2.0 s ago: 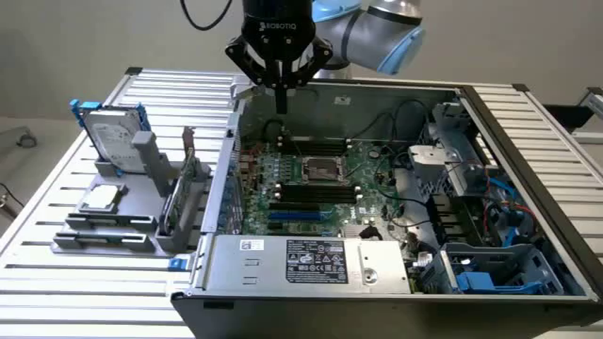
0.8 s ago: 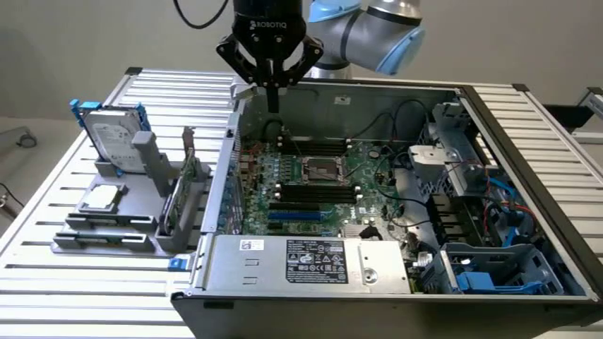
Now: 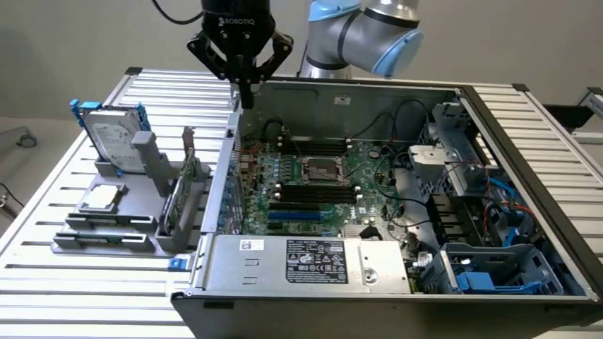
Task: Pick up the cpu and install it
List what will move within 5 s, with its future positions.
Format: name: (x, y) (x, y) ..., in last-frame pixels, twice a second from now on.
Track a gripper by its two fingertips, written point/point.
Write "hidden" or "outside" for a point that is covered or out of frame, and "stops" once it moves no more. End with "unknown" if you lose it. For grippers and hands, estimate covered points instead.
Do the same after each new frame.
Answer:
gripper: (251, 106)/(251, 106) (235, 104)/(235, 104) (220, 103)/(219, 103) (204, 102)/(204, 102) (189, 101)/(189, 101) (175, 101)/(174, 101) (160, 101)/(160, 101) (146, 101)/(146, 101) (132, 101)/(132, 101) (119, 101)/(118, 101) (104, 102)/(104, 102)

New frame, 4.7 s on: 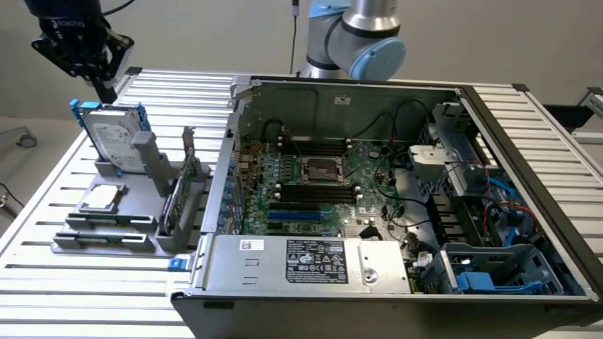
gripper: (113, 102)/(113, 102) (98, 103)/(98, 103) (84, 105)/(84, 105) (70, 106)/(70, 106) (69, 106)/(69, 106) (69, 106)/(69, 106) (69, 106)/(69, 106) (74, 107)/(64, 106) (81, 106)/(57, 105) (81, 113)/(53, 111) (78, 125)/(49, 124)

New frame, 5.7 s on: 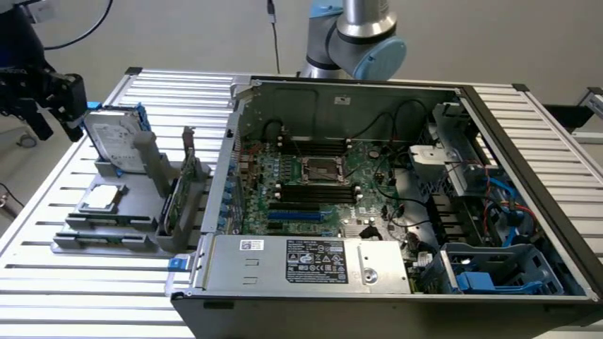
gripper: (78, 139)/(49, 137) (85, 144)/(56, 143) (89, 149)/(61, 148) (92, 153)/(64, 152) (97, 157)/(65, 156) (99, 161)/(68, 160) (102, 165)/(70, 164) (104, 169)/(73, 168) (107, 172)/(76, 171) (109, 173)/(79, 173) (110, 177)/(80, 176)

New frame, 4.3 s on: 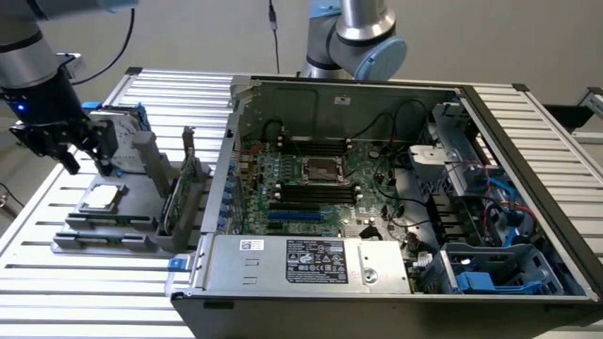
gripper: (108, 173)/(78, 172) (110, 174)/(80, 174) (110, 181)/(80, 181) (111, 187)/(81, 186) (113, 187)/(83, 187) (115, 190)/(86, 189) stops

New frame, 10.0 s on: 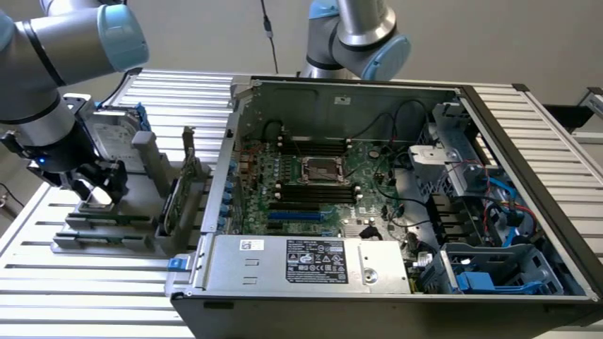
silver square CPU: (101, 197) (101, 197) (101, 197) (101, 196) (101, 196) (101, 195) (100, 193) (95, 184) (90, 175) (84, 165) (79, 156)
gripper: (117, 199)/(88, 198) (118, 199)/(89, 197) (118, 199)/(89, 197) (118, 199)/(89, 197) (117, 199)/(90, 198) (116, 199)/(91, 198) (115, 198)/(90, 196) (111, 190)/(85, 188) (106, 181)/(79, 180) (101, 172)/(73, 170) (96, 162)/(68, 160)

